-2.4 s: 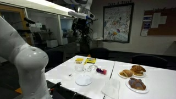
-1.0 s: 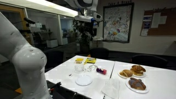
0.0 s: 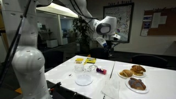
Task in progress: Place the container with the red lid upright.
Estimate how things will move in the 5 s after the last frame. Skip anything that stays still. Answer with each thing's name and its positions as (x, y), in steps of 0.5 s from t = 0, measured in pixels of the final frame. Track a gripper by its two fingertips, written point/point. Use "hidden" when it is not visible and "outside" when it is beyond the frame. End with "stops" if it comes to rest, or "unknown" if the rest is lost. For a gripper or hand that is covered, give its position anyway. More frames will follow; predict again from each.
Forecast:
gripper: (110, 57)/(106, 52) (110, 56)/(106, 52) (110, 57)/(107, 53) (109, 61)/(108, 56) (110, 63)/(111, 58) (109, 63)/(112, 58) (105, 62)/(108, 58) (105, 62)/(108, 58) (105, 67)/(109, 63) (104, 69)/(107, 66) (104, 72)/(106, 69)

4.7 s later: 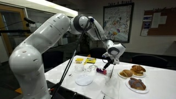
purple container with red lid: (101, 71) (101, 71) (101, 71) (101, 71) (102, 71) (102, 70) (104, 68) (106, 66) (107, 66) stops
gripper: (104, 70)/(106, 67) (104, 73)/(106, 70) (105, 74)/(107, 71) (104, 75)/(106, 72) (104, 74)/(105, 71) (104, 73)/(105, 71) (106, 71)/(107, 69) (108, 68)/(108, 66) (109, 67)/(108, 66) (111, 64)/(109, 63) (110, 63)/(109, 62)

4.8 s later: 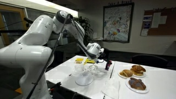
purple container with red lid: (108, 65) (107, 65) (106, 64) (105, 60) (104, 58) (103, 62) (101, 62) (100, 62) (99, 62) hidden (99, 62)
gripper: (111, 64)/(109, 63) (109, 62)/(107, 61) (108, 63)/(106, 62) (106, 57)/(104, 57) (106, 56)/(104, 55) (105, 61)/(103, 60) (102, 61)/(100, 60) (101, 62)/(97, 60) (100, 64)/(96, 62) (98, 68)/(94, 63) (92, 70)/(90, 65)

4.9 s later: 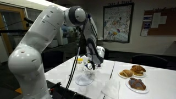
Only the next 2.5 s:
gripper: (94, 69)/(92, 64) (83, 76)/(83, 70) (82, 76)/(83, 70) (83, 75)/(85, 69) (89, 68)/(92, 62) (92, 64)/(97, 60)

